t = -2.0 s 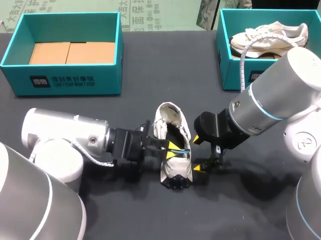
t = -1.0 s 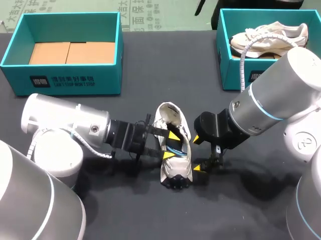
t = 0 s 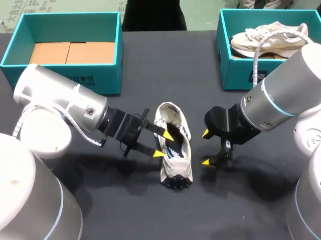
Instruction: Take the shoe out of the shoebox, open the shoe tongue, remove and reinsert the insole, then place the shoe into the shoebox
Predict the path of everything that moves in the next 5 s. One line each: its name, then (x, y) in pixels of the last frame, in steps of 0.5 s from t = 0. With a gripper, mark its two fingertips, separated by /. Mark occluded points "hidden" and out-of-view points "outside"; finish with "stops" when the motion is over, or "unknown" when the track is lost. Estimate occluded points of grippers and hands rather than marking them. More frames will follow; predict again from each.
robot's left gripper: (172, 141)/(167, 153) (162, 134)/(155, 145) (156, 126)/(148, 134) (150, 125)/(150, 125) (148, 121)/(148, 121) (152, 124)/(152, 124) (160, 133)/(160, 133) (163, 136)/(163, 136) (165, 142)/(165, 142) (166, 148)/(166, 148) (164, 151)/(164, 151)
robot's right gripper: (205, 163)/(205, 138) (223, 160)/(220, 136) (233, 158)/(230, 133) (246, 162)/(244, 135) stops

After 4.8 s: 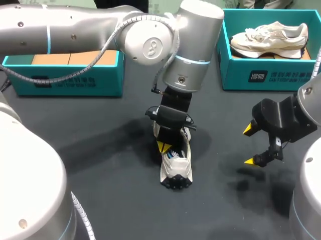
robot's left gripper: (163, 149)/(162, 149) (168, 149)/(168, 149) (170, 156)/(170, 156) (170, 163)/(170, 163) (175, 159)/(175, 159) (171, 167)/(171, 167) (178, 158)/(178, 158) (175, 166)/(175, 166) (179, 154)/(179, 154) (174, 143)/(174, 143) (176, 143)/(176, 143)

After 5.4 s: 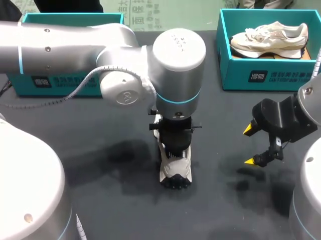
robot's left gripper: (182, 141)/(168, 142) (188, 139)/(160, 140) (187, 129)/(160, 130) (186, 113)/(159, 115) (183, 94)/(160, 96) (181, 100)/(168, 100) (178, 119)/(168, 119) (179, 127)/(168, 127) (175, 135)/(168, 135) (179, 129)/(170, 129) (182, 119)/(152, 125)

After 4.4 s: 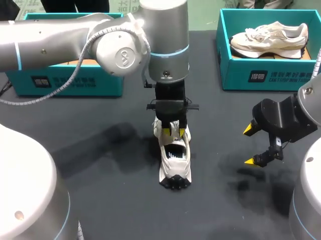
robot's left gripper: (180, 132)/(172, 132) (182, 120)/(156, 124) (186, 118)/(157, 125) (183, 126)/(162, 141) (177, 135)/(166, 158) (175, 143)/(170, 167) (177, 152)/(172, 176) (178, 162)/(175, 187) (177, 164)/(176, 189) (178, 171)/(179, 183) (178, 175)/(178, 179)

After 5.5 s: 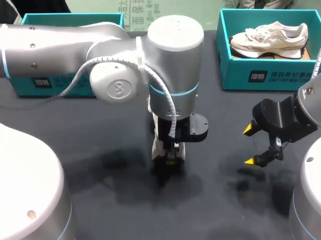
white sneaker with dark logo: (168, 122) (153, 96) (147, 79) (123, 60) (98, 41) (74, 24) (49, 11) (45, 7) (35, 4) (29, 2) (35, 3)
robot's left gripper: (172, 158)/(172, 162) (155, 128)/(154, 132) (149, 112)/(148, 116) (126, 85)/(126, 88) (88, 56)/(87, 60) (80, 50)/(80, 53) (45, 26)/(45, 30) (40, 19)/(39, 21) (29, 13)/(29, 16) (17, 7)/(15, 9) (9, 6)/(5, 8)

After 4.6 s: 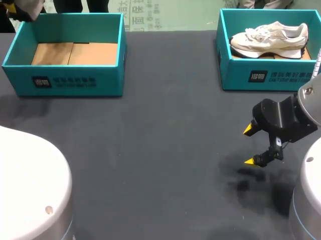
white sneaker with dark logo: (28, 2) (36, 4) (45, 5) (52, 13) (59, 24) (63, 35) (65, 44) (67, 49) (69, 54) (70, 59) (69, 61)
robot's left gripper: (15, 7)/(12, 9) (9, 7)/(5, 8) (3, 6)/outside (4, 4)/outside (15, 13)/(10, 12) (22, 26)/(17, 25) (26, 38)/(22, 37) (30, 46)/(26, 45) (34, 54)/(30, 53) (34, 61)/(30, 60) (33, 65)/(29, 64)

